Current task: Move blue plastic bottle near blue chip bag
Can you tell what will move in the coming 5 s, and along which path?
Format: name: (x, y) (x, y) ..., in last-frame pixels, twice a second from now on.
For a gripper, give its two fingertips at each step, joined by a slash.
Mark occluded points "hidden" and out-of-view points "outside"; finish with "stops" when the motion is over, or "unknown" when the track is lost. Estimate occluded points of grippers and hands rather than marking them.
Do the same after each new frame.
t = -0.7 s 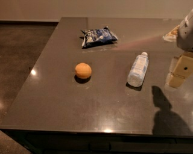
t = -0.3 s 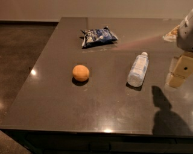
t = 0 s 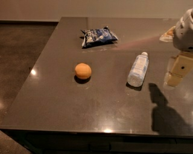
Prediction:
blue plastic bottle: (138, 70) (138, 70) (138, 70) (138, 70) (138, 70) (137, 69) (132, 66) (131, 65) (132, 63) (133, 62) (136, 65)
robot gripper: (160, 39)/(168, 87) (147, 43)/(165, 85) (138, 46)/(163, 82) (131, 49)/(161, 79) (128, 54)/(155, 76) (127, 57)/(147, 72) (127, 58)/(141, 68) (128, 57)/(139, 66) (131, 54)/(139, 62) (135, 50)/(139, 54) (137, 45)/(140, 47)

